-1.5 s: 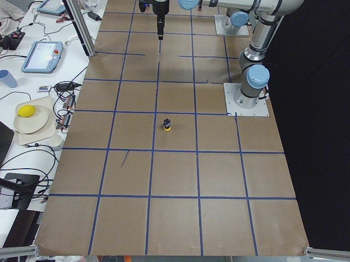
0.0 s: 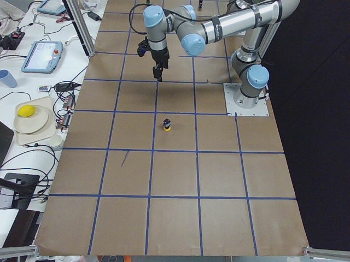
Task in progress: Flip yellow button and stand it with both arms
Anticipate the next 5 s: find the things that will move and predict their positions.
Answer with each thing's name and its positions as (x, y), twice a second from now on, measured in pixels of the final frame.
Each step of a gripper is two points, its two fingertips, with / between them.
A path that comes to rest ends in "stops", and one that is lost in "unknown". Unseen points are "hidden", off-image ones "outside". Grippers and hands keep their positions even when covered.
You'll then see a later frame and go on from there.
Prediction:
yellow and black push button: (167, 124) (167, 124) (167, 124) (167, 124) (167, 124) (167, 124) (167, 124) (167, 124) (163, 122) (162, 102) (162, 68)
robot's left gripper: (161, 81)/(167, 69) (162, 107)/(170, 94) (163, 124)/(172, 112) (164, 128)/(173, 116) (163, 125)/(172, 114) (161, 125)/(171, 115) (162, 125)/(171, 117) (164, 127)/(171, 121) (163, 125)/(168, 121) (160, 113)/(164, 108) (161, 82)/(163, 75)

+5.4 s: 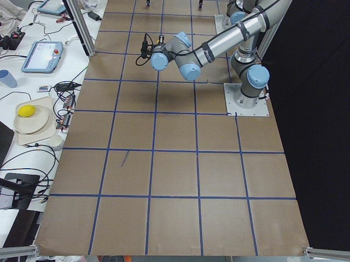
yellow and black push button: (161, 38) (162, 23) (163, 8) hidden hidden hidden hidden hidden hidden hidden hidden
robot's left gripper: (161, 48)/(162, 41) (161, 21)/(161, 14) (162, 10)/(161, 3) (164, 5)/outside stops
robot's right gripper: outside outside outside outside outside outside/(173, 0) outside/(174, 2) outside/(173, 1) outside/(171, 1) stops

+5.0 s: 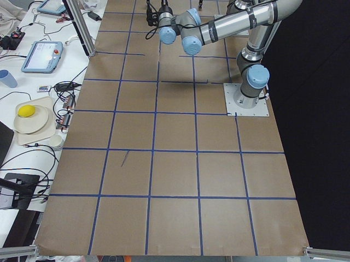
robot's left gripper: (165, 4)/outside (165, 4)/outside (165, 4)/outside (165, 4)/outside (164, 4)/outside (165, 4)/outside (165, 4)/outside (165, 8)/outside (163, 18)/(163, 0) (159, 45)/(161, 30) (157, 59)/(159, 47)
robot's right gripper: outside/(169, 0) outside/(169, 0) outside/(173, 0) outside/(173, 1) outside/(173, 3) outside/(171, 2) outside/(170, 2) outside/(169, 1) outside outside outside

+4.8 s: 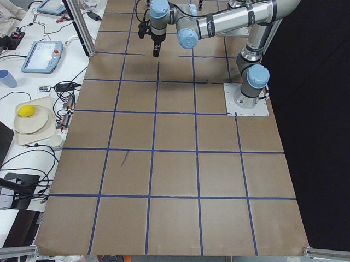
robot's left gripper: (157, 57)/(159, 43) (158, 53)/(159, 41) (159, 46)/(160, 35) (163, 41)/(163, 30) (165, 37)/(165, 26) stops
robot's right gripper: outside outside outside outside outside outside outside (177, 1)/outside (178, 1)/outside outside outside

